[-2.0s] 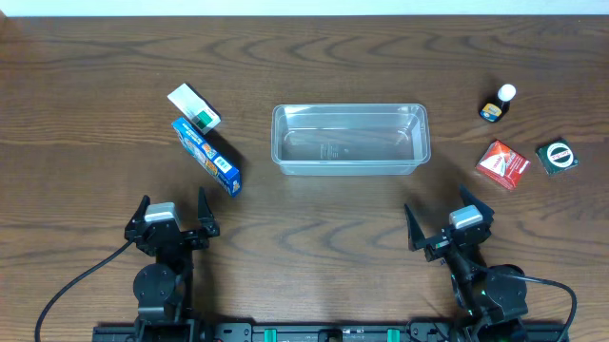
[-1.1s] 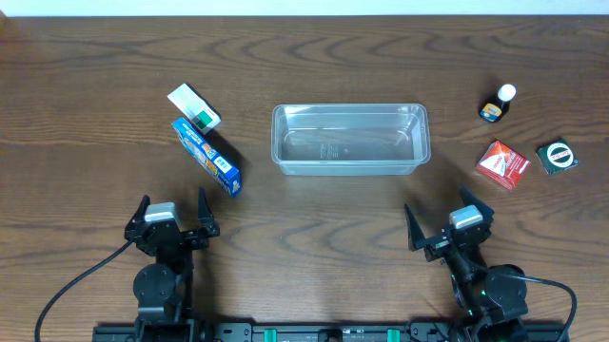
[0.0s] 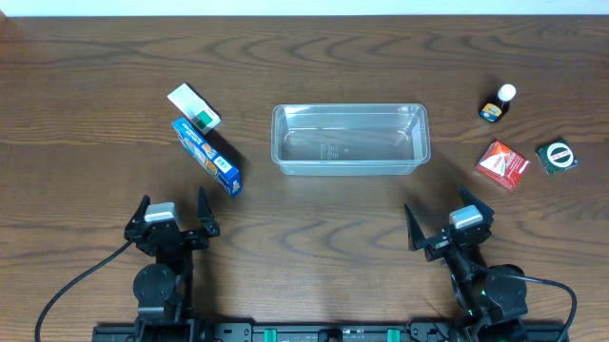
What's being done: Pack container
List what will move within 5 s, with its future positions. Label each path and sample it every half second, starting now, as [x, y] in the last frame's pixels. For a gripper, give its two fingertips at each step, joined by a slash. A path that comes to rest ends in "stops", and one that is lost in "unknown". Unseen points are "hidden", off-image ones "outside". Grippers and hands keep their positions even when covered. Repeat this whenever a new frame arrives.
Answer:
robot's left gripper: [148, 198]/[199, 190] [148, 197]/[200, 190] [142, 177]/[199, 175] [184, 111]/[234, 107] [176, 142]/[221, 120] [184, 157]/[221, 133] [200, 161]/[217, 150] [204, 159]/[215, 152] [198, 152]/[213, 144] [198, 156]/[215, 142] [204, 158]/[214, 149]

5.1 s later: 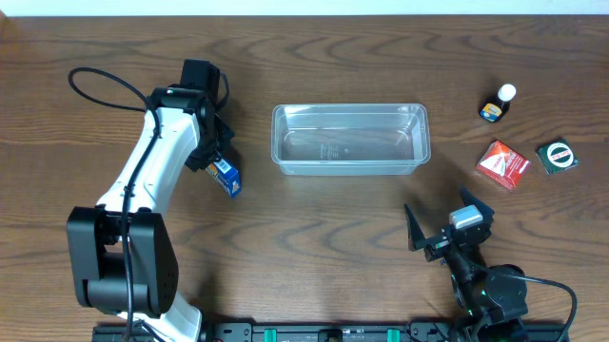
blue Kool Fever box: [207, 157] [207, 154] [204, 146] [287, 89] [332, 88] [331, 103] [329, 117] [328, 127] [329, 130] [329, 133] [329, 145]
robot's left gripper: [205, 157]/[214, 150] [208, 155]/[211, 152] [202, 141]/[205, 139] [277, 83]/[278, 83] [336, 115]/[337, 116] [329, 127]/[329, 129] [322, 120]/[322, 121] [319, 110]/[327, 137] [324, 116]/[326, 125] [322, 131]/[322, 132] [315, 124]/[316, 125]

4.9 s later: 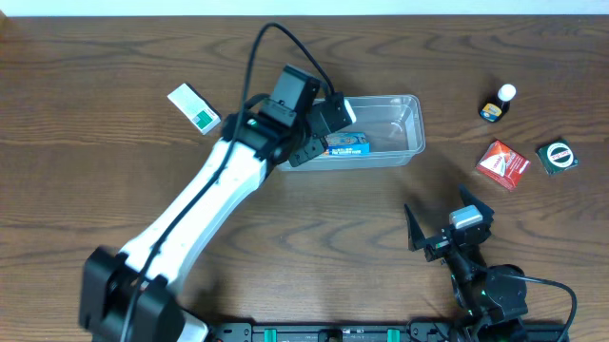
robot's left gripper: [315, 130]/[315, 131] [326, 123]/[326, 124] [315, 154]/[316, 155] [320, 145]/[321, 145] [316, 147]/[317, 148] [311, 148]/[311, 149] [242, 86]/[245, 86] [157, 109]/[191, 90] [177, 119]/[214, 100] [176, 116]/[205, 92] [180, 118]/[207, 96]

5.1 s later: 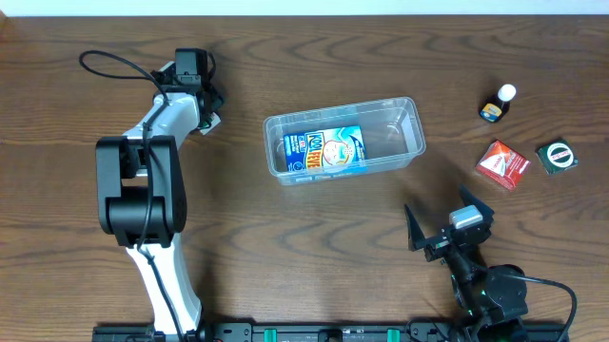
white and green box: [194, 108] [193, 107] [190, 97] [186, 84] hidden [322, 132] [322, 138] [320, 147] stops
robot's left gripper: [181, 117]/[205, 98] [183, 117]/[203, 106] [179, 105]/[199, 98] [191, 71]/[218, 72] [294, 100]/[313, 120] [314, 123]/[326, 144] [318, 125]/[327, 146] [315, 124]/[328, 159] [306, 99]/[330, 134] [143, 76]/[197, 65] [105, 104]/[157, 85]

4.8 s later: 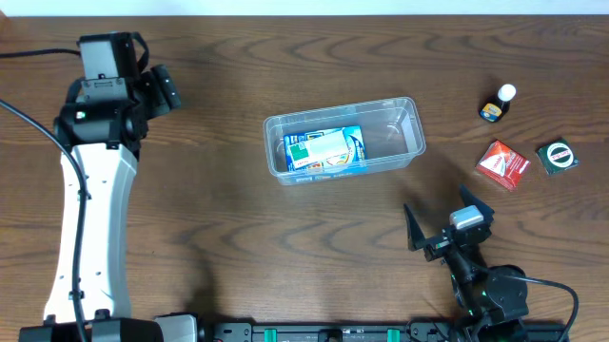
blue Kool Fever box: [324, 151] [324, 151] [324, 151] [324, 151] [321, 151] [318, 152] [313, 150] [308, 148] stops
white and green box: [319, 148] [319, 148] [319, 148] [319, 148] [316, 149] [313, 149] [307, 147] [302, 145] stops
robot's right gripper: [407, 205]/[457, 186] [422, 187]/[476, 172] [387, 111]/[434, 98] [383, 122]/[383, 122] [377, 139]/[377, 139] [366, 145]/[366, 145] [351, 143]/[351, 143] [424, 99]/[431, 100] [509, 133]/[558, 159] [488, 148]/[529, 173] [496, 149]/[534, 175]

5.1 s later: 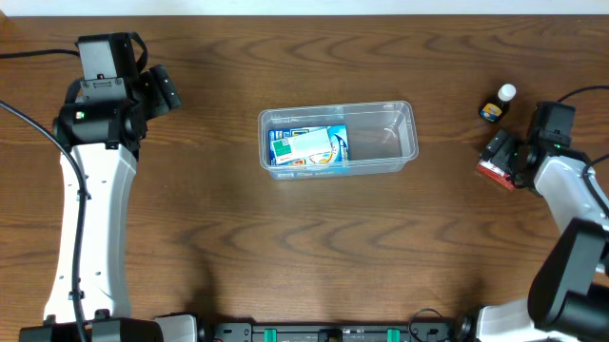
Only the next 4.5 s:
red and white box: [502, 164] [503, 165] [504, 165] [488, 156] [422, 130] [375, 120] hidden [372, 135] stops
robot's right gripper: [494, 150]/[532, 176] [489, 153]/[523, 176] [492, 157]/[520, 177] [487, 140]/[517, 157] [415, 104]/[446, 110] [360, 117]/[388, 118] [355, 124]/[385, 122] [355, 125]/[386, 122] [352, 127]/[386, 123] [364, 126]/[380, 124]

